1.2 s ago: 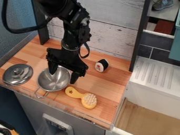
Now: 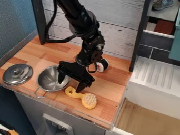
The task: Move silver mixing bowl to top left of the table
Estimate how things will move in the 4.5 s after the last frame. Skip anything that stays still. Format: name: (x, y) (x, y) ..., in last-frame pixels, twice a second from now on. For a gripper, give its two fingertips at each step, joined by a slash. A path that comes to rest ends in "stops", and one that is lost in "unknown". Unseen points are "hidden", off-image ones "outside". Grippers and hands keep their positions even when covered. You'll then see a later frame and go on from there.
silver mixing bowl: (53, 79) (53, 79) (51, 77) (47, 64) (45, 56) (43, 49) (44, 48) stops
black robot gripper: (60, 83)/(77, 92) (63, 85)/(71, 90) (62, 83)/(66, 87) (57, 72)/(61, 76) (54, 63)/(57, 67) (51, 55)/(54, 59) (51, 54)/(54, 58) (49, 53)/(54, 58) (49, 49)/(56, 58) (48, 45)/(58, 57)

